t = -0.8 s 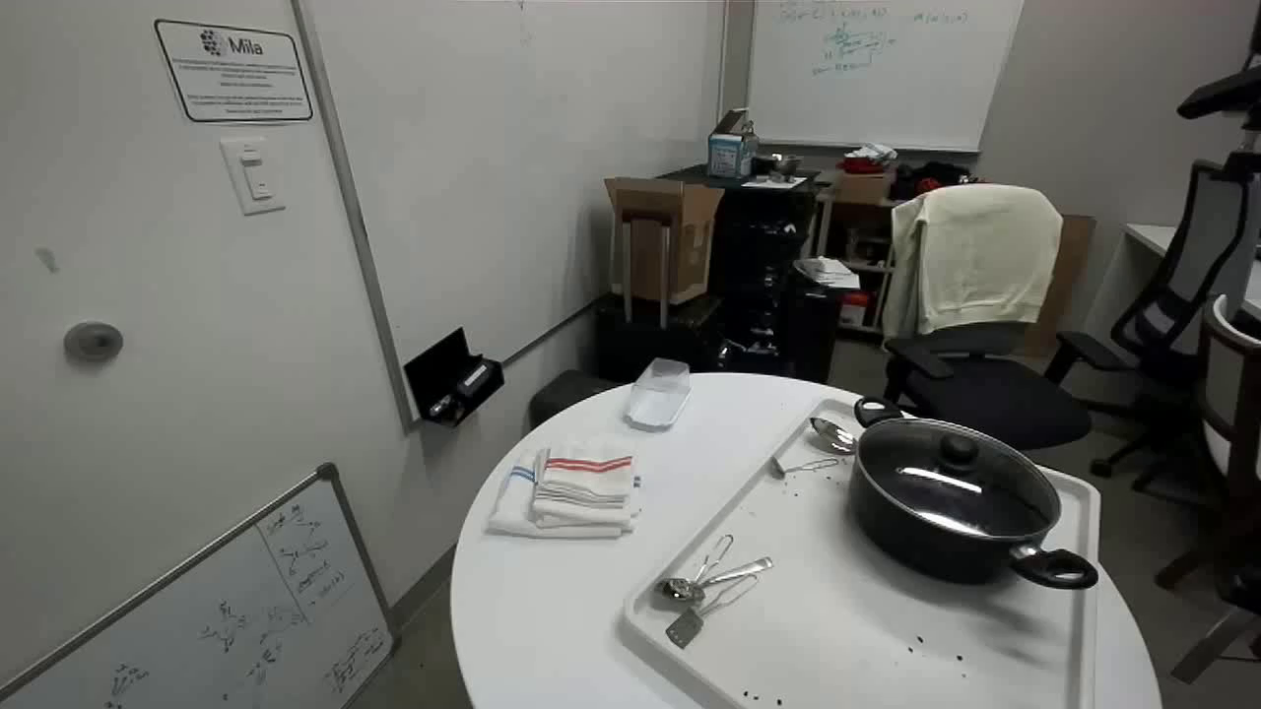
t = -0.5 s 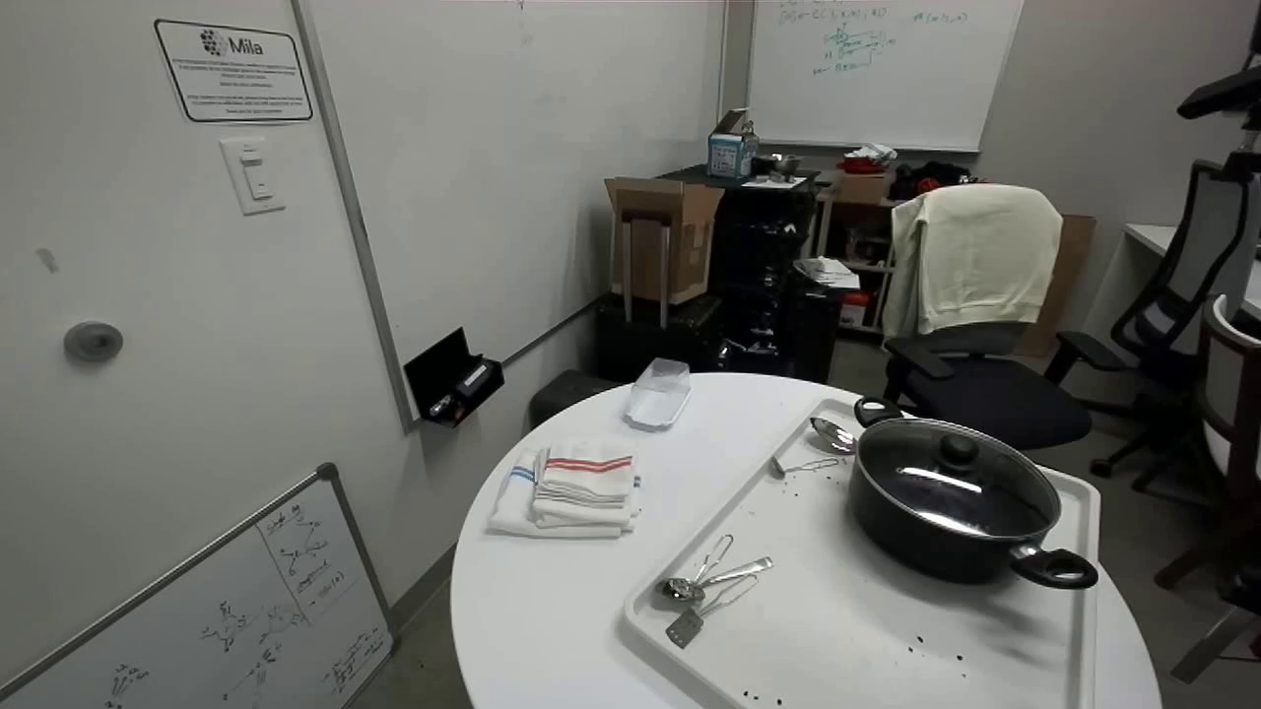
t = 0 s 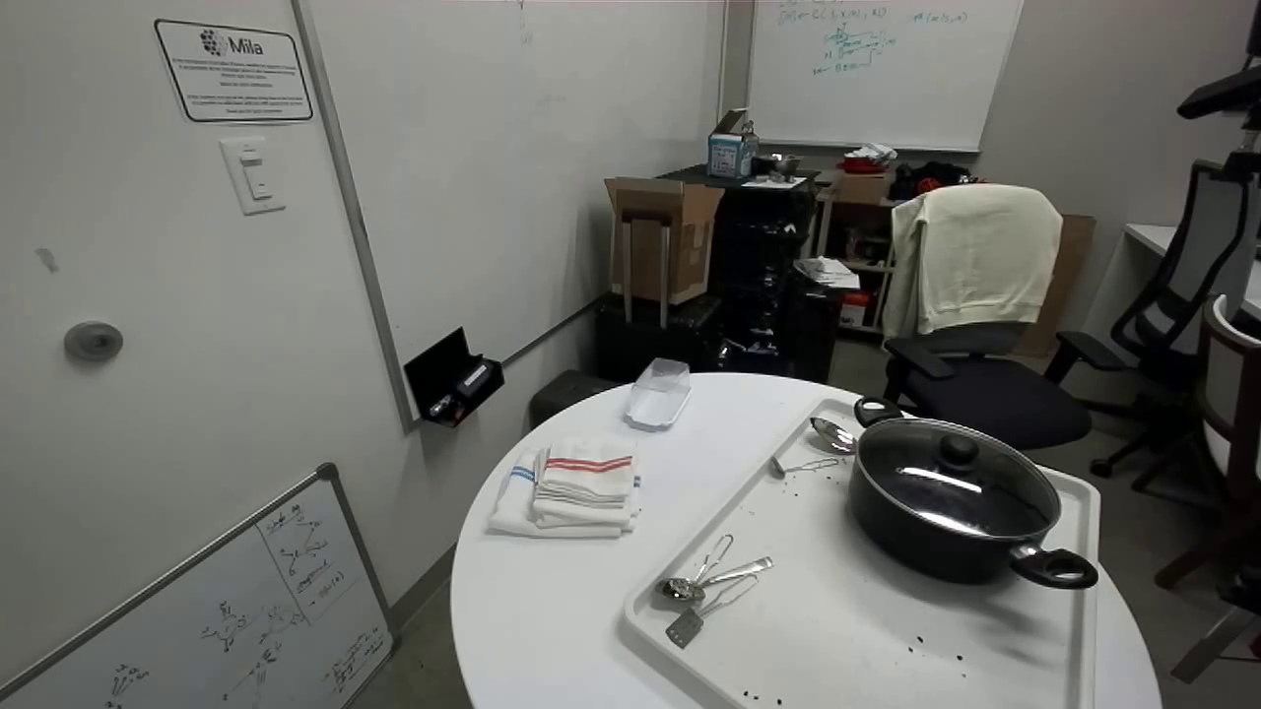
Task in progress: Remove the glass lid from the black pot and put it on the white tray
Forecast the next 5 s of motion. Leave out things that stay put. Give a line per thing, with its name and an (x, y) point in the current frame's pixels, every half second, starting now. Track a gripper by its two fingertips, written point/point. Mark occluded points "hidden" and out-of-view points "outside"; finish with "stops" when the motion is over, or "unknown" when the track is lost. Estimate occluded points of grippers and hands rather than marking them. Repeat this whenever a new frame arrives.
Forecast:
gripper: outside/(1259, 243) (1218, 239)/(1195, 271) (1138, 280)/(1114, 303) (1084, 307)/(1062, 328) (1042, 341)/(1018, 363) (1010, 378)/(985, 402) (990, 402)/(964, 427) (974, 419)/(950, 444) (968, 433)/(944, 459) (957, 444)/(943, 459) (956, 444)/(943, 458)

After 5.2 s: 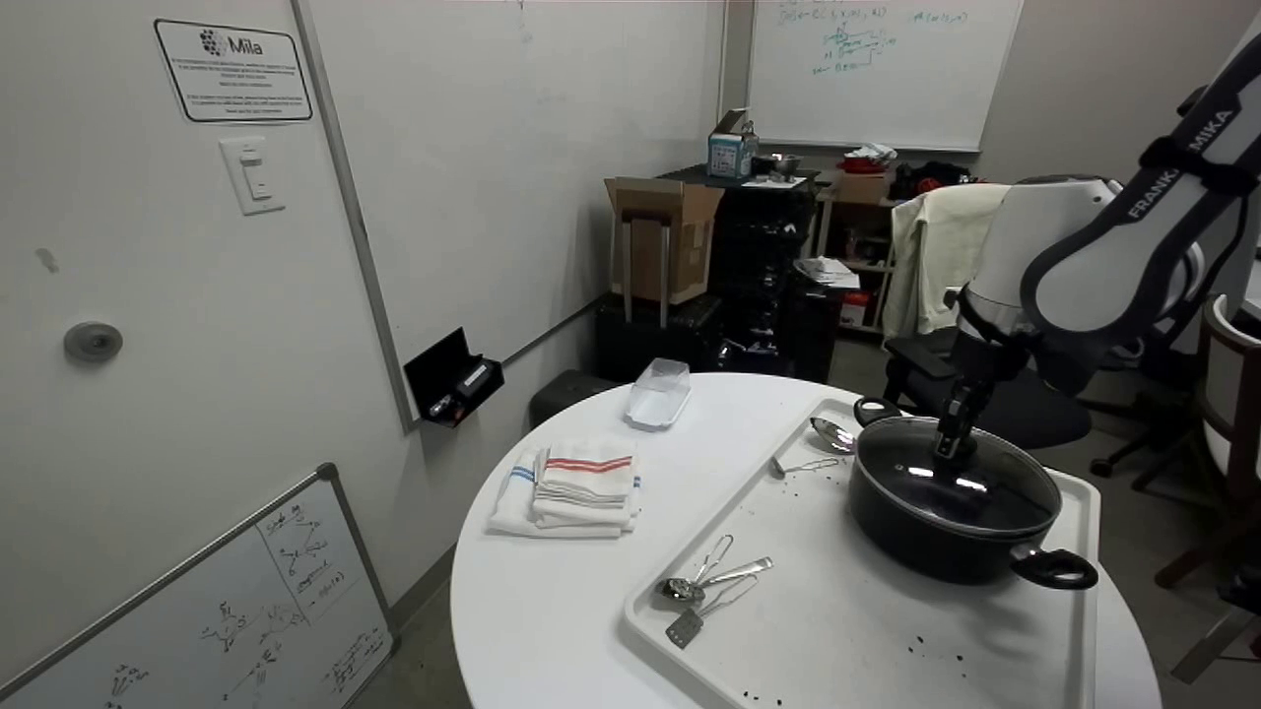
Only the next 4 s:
glass lid with black knob: (958, 473) (947, 444) (930, 465) (913, 524) (903, 578) (893, 633) (880, 647) stops
gripper: (955, 440)/(943, 453) (946, 409)/(935, 423) (924, 428)/(918, 446) (899, 476)/(903, 503) (890, 544)/(900, 580) (876, 584)/(886, 622) (868, 603)/(876, 641) (862, 611)/(870, 648) (858, 588)/(872, 653)

